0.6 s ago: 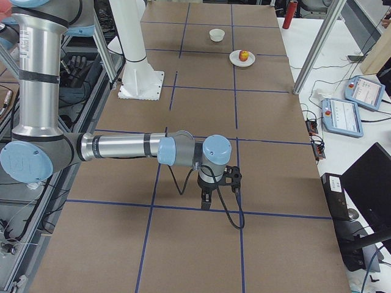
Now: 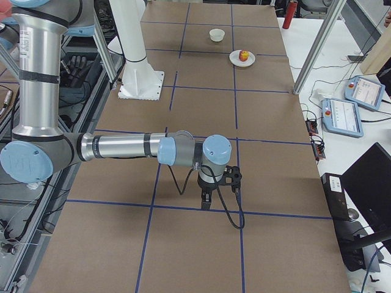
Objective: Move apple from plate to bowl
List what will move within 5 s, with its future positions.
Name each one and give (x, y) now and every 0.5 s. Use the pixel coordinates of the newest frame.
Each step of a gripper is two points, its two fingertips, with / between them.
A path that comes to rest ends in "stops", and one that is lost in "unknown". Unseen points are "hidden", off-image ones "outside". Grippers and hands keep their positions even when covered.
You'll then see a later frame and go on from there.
red-yellow apple: (244, 56) (244, 56) (244, 56) (244, 56) (244, 56) (244, 56) (243, 56) (243, 56) (245, 50) (248, 44) (246, 38)
right gripper: outside outside outside (230, 33)/(231, 28) (242, 48)/(242, 43) (245, 54)/(245, 49) (245, 56)/(245, 51) (246, 58)/(245, 54) (246, 53)/(246, 49) (247, 47)/(247, 42) (244, 41)/(244, 37)

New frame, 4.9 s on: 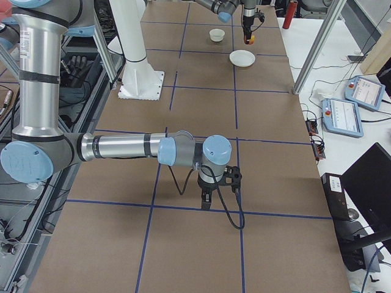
red-yellow apple: (249, 39) (236, 35) (224, 30) (216, 29) (216, 33) stops
right gripper: (247, 42)/(247, 38) (234, 38)/(235, 34) (221, 34)/(222, 29) (214, 32)/(214, 28) (213, 34)/(214, 29) outside outside outside outside outside outside

